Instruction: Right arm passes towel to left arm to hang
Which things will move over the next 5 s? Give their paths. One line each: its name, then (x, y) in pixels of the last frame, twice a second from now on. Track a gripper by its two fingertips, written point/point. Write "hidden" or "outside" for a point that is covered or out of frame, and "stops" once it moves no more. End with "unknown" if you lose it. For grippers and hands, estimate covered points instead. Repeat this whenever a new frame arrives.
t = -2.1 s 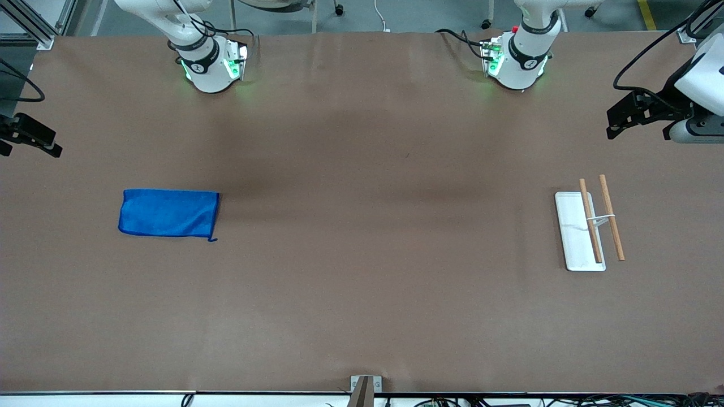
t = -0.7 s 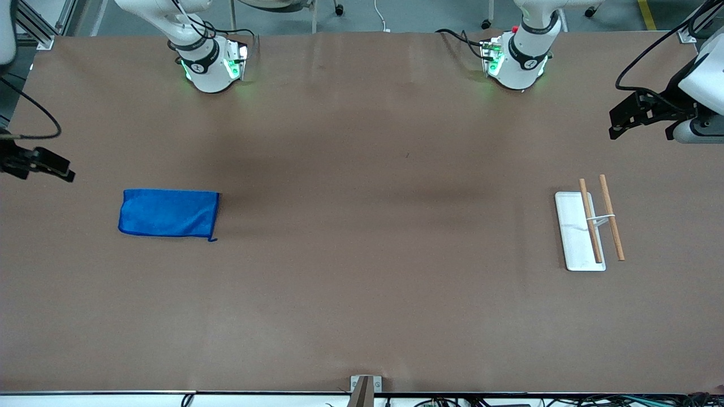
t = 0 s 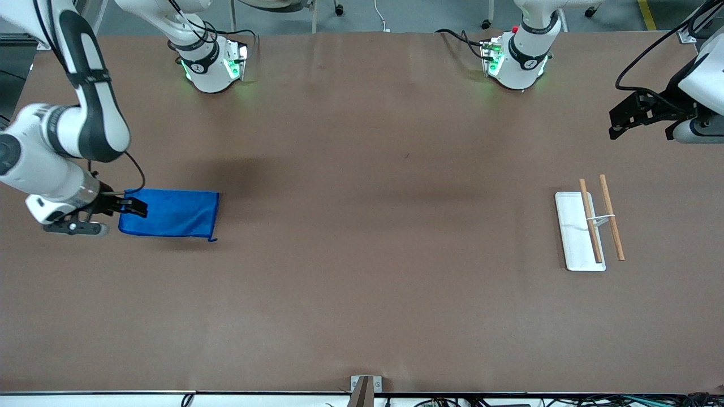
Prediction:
blue towel: (169, 213) (169, 213) (169, 213) (169, 213) (176, 213) (183, 213) (212, 216) (271, 207) (322, 187) (356, 171) (378, 162)
robot's left gripper: (612, 136)/(663, 137) (611, 137)/(663, 137) (610, 138)/(660, 139) (608, 139)/(659, 140) (608, 139)/(659, 140) (609, 140)/(659, 140) (602, 139)/(653, 140) (543, 137)/(589, 147) (475, 142)/(507, 162) (443, 154)/(458, 174) (431, 174)/(431, 189)
robot's right gripper: (112, 212)/(143, 214) (142, 214)/(169, 216) (150, 211)/(175, 214) (158, 211)/(181, 214) (170, 211)/(177, 212) (170, 209)/(174, 209) (202, 215)/(206, 216) (270, 204)/(274, 204) (319, 183)/(322, 182) (365, 164)/(367, 162) (401, 149)/(404, 146)

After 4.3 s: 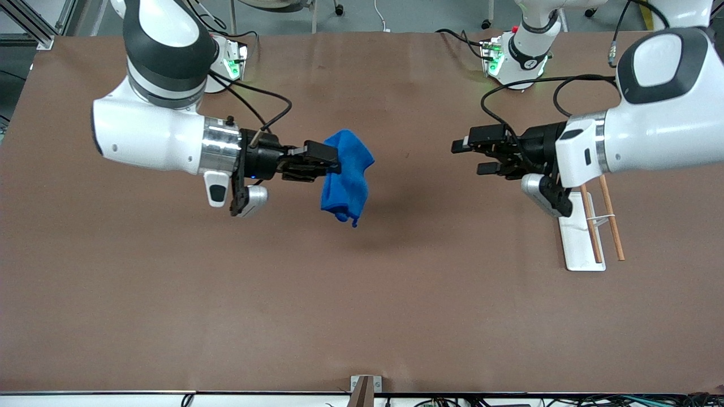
blue towel: (346, 175) (368, 166) (389, 157) (405, 150) (407, 148) (414, 169) (423, 195) (437, 202) (479, 206) (527, 216) (569, 219)
robot's left gripper: (454, 148)/(477, 169) (436, 165)/(444, 183) (426, 178)/(425, 190) (422, 166)/(418, 176) (416, 161)/(413, 167) (421, 163)/(420, 164) (428, 167)/(428, 168) (446, 178)/(446, 178) (486, 192)/(487, 192) (539, 203)/(540, 202) (601, 206)/(602, 206)
robot's right gripper: (344, 170)/(347, 168) (385, 157)/(387, 155) (404, 146)/(407, 143) (408, 145)/(410, 143) (410, 143)/(413, 141) (410, 143)/(413, 141) (403, 151)/(410, 145) (340, 197)/(359, 187) (245, 234)/(268, 232) (120, 225)/(151, 227) (60, 183)/(99, 186)

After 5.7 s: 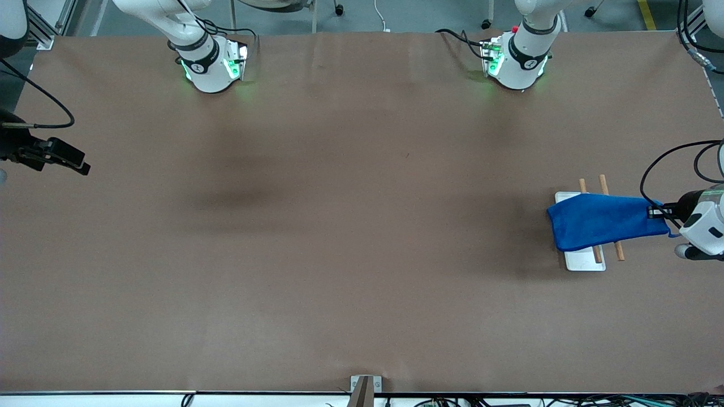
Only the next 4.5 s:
blue towel: (605, 220) (613, 222) (613, 222) (589, 222) stops
robot's left gripper: (651, 212)/(652, 212) (667, 217)/(668, 217) (669, 223)/(671, 223) (658, 225)/(680, 226) (660, 230)/(700, 232) (662, 216)/(711, 216) (657, 172)/(710, 170) (609, 133)/(660, 134) (598, 116)/(648, 118) (602, 117)/(652, 119)
robot's right gripper: (44, 167)/(86, 171) (44, 168)/(86, 172) (34, 170)/(76, 174) (28, 170)/(70, 174) (28, 170)/(70, 174) (28, 170)/(71, 174) (26, 170)/(69, 174) (13, 165)/(58, 168) (27, 156)/(75, 157) (20, 156)/(68, 158)

